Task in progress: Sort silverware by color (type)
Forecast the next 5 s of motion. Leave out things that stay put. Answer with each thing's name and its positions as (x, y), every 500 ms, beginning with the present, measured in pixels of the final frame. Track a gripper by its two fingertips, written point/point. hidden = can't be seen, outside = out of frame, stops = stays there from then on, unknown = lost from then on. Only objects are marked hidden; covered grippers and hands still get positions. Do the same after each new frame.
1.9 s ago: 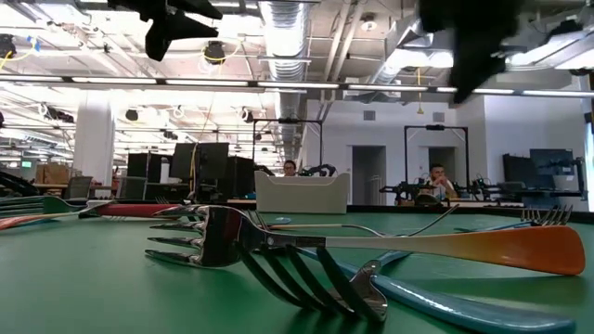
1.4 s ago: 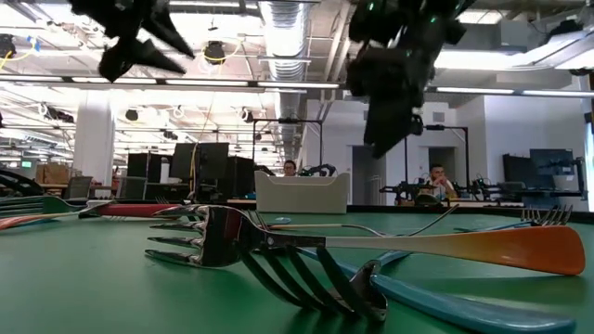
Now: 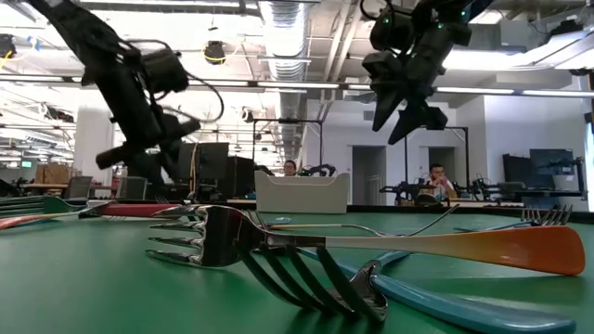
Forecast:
red-handled fork: (180, 205) (180, 205) (180, 205) (180, 205) (180, 202) (189, 143) (242, 87) (291, 48) (320, 40) (326, 43) (351, 47)
robot's left gripper: (167, 190)/(179, 186) (171, 212)/(182, 209) (187, 197)/(199, 192) (192, 214)/(205, 210) (191, 203)/(191, 203) (213, 139)/(213, 139) (275, 55)/(275, 55) (313, 32)/(313, 31) (336, 18)/(336, 18) (334, 30)/(334, 30) (333, 34)/(332, 26)
robot's right gripper: (372, 129)/(389, 144) (368, 125)/(388, 140) (393, 102)/(414, 119) (425, 117)/(447, 129) (424, 114)/(444, 126) (394, 104)/(408, 120) (329, 41)/(334, 69) (313, 3)/(311, 37) (308, 18)/(309, 32) (309, 31)/(309, 38) (315, 34)/(316, 38)

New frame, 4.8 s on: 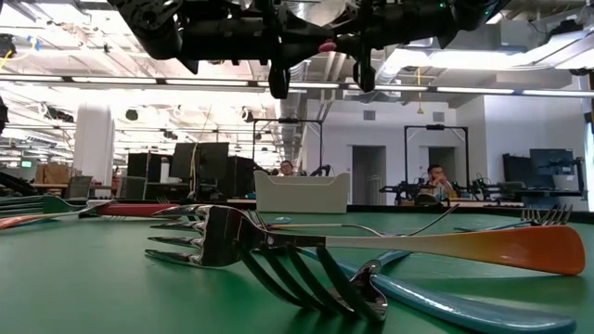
red-handled fork: (328, 45) (386, 52) (450, 58) (525, 58) (558, 60) (569, 55) hidden hidden hidden hidden hidden
robot's left gripper: (333, 35)/(333, 30) (309, 34)/(308, 25) (276, 59)/(277, 53) (265, 88)/(267, 83) (260, 96)/(263, 90) (203, 77)/(205, 71) (147, 98)/(148, 92) (135, 114)/(137, 108) (137, 115)/(138, 109) (151, 106)/(154, 100) (178, 79)/(180, 71)
robot's right gripper: (310, 37)/(311, 41) (352, 47)/(352, 49) (405, 48)/(406, 50) (483, 49)/(484, 51) (499, 67)/(499, 69) (541, 61)/(542, 63) outside outside outside outside (513, 139)/(526, 148)

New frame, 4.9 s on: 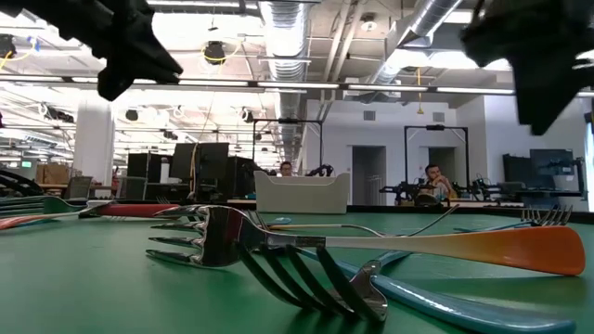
yellow-orange-handled fork: (362, 227) (362, 227) (362, 227) (362, 227) (362, 227) (362, 227) (364, 169) (351, 126) (328, 146) (312, 169) (303, 183)
blue-handled fork: (268, 224) (268, 224) (268, 224) (268, 224) (268, 224) (268, 224) (269, 188) (212, 229) (206, 234) stops
robot's left gripper: (180, 80)/(182, 73) (170, 91)/(172, 83) (175, 94)/(178, 86) (204, 84)/(207, 74) (189, 61)/(189, 49) (150, 47)/(147, 32) (106, 79)/(100, 66) (157, 97)/(156, 88) (189, 103)/(193, 97) (158, 127)/(163, 122) (136, 142)/(142, 138)
robot's right gripper: (528, 125)/(542, 135) (530, 188)/(522, 192) (503, 188)/(494, 189) (441, 161)/(444, 170) (376, 175)/(378, 180) (336, 236)/(344, 235) (358, 169)/(358, 169) (345, 127)/(345, 127) (318, 152)/(319, 152) (303, 161)/(305, 161) (293, 154)/(298, 155)

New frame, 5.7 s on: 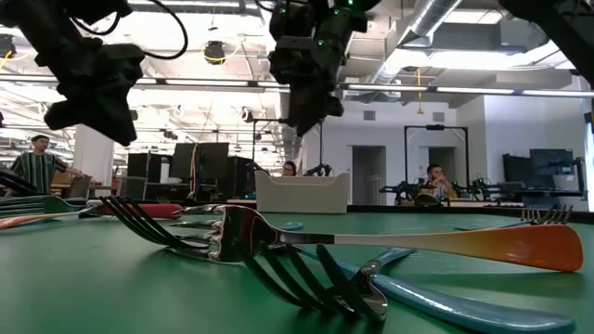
orange-and-white-handled fork: (376, 240) (376, 240) (376, 240) (376, 240) (376, 240) (376, 240) (376, 240) (339, 153) (316, 117) (299, 98) (292, 95)
blue-handled fork: (206, 234) (206, 234) (206, 234) (206, 234) (206, 234) (206, 234) (206, 234) (196, 157) (218, 132) (250, 125) (258, 161)
robot's left gripper: (130, 144)/(135, 140) (145, 124)/(148, 119) (142, 120)/(143, 114) (133, 124)/(134, 118) (125, 138)/(128, 132) (101, 142)/(103, 135) (106, 142)/(108, 136) (109, 142)/(110, 136) (118, 141)/(121, 135) (118, 142)/(123, 135) (127, 140)/(132, 134)
robot's right gripper: (292, 126)/(301, 136) (340, 117)/(353, 125) (405, 115)/(423, 119) (384, 90)/(406, 117) (363, 112)/(362, 137) (446, 206)/(432, 214) (549, 270)/(514, 265) (469, 197)/(468, 197) (342, 125)/(342, 125) (344, 118)/(344, 118) (384, 57)/(383, 59)

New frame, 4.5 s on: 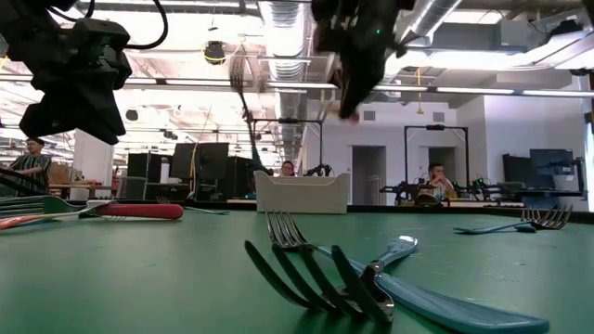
orange-and-white-handled fork: (299, 98) (292, 95) (285, 93) (287, 108) (297, 134) hidden hidden hidden hidden hidden hidden
blue-handled fork: (250, 125) (258, 161) (266, 197) (271, 219) stops
robot's left gripper: (118, 142)/(123, 135) (127, 140)/(132, 134) (132, 136)/(137, 129) (139, 129)/(144, 122) (148, 127)/(153, 121) (152, 124)/(157, 119) (166, 110)/(170, 104) (217, 120)/(219, 114) (265, 180)/(276, 172) (294, 200)/(305, 199) (303, 187)/(314, 186)
robot's right gripper: (344, 118)/(344, 118) (384, 57)/(383, 59) (338, 115)/(338, 116) (311, 123)/(311, 123) (324, 158)/(324, 158) (337, 155)/(344, 160) (366, 127)/(376, 141) (388, 104)/(408, 123) (432, 122)/(454, 134) (444, 144)/(462, 150) (533, 196)/(548, 193)

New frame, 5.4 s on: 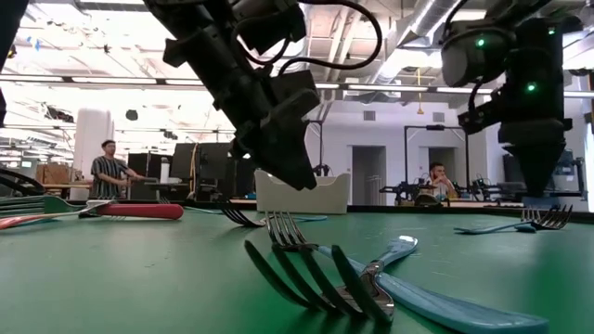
blue-handled fork: (515, 224) (515, 224) (522, 219) (516, 220) (514, 220) (515, 220) (515, 222) (411, 133) (352, 72) (348, 71) (346, 70)
blue-handled fork: (528, 222) (528, 222) (523, 222) (514, 222) (511, 222) (511, 222) (515, 222) stops
robot's left gripper: (304, 187)/(313, 187) (304, 189)/(313, 188) (292, 197)/(300, 197) (292, 198)/(300, 198) (285, 205)/(293, 203) (282, 206)/(290, 205) (281, 206)/(288, 206) (299, 152)/(309, 145) (320, 52)/(328, 36) (321, 44)/(330, 29) (326, 36)/(326, 35)
robot's right gripper: (541, 197)/(544, 189) (546, 198)/(548, 192) (573, 227)/(577, 224) (578, 224)/(578, 224) (505, 200)/(517, 199) (490, 218)/(505, 218) (503, 231)/(515, 231) (382, 138)/(382, 139) (337, 64)/(338, 65) (337, 60)/(337, 61) (336, 56)/(337, 56)

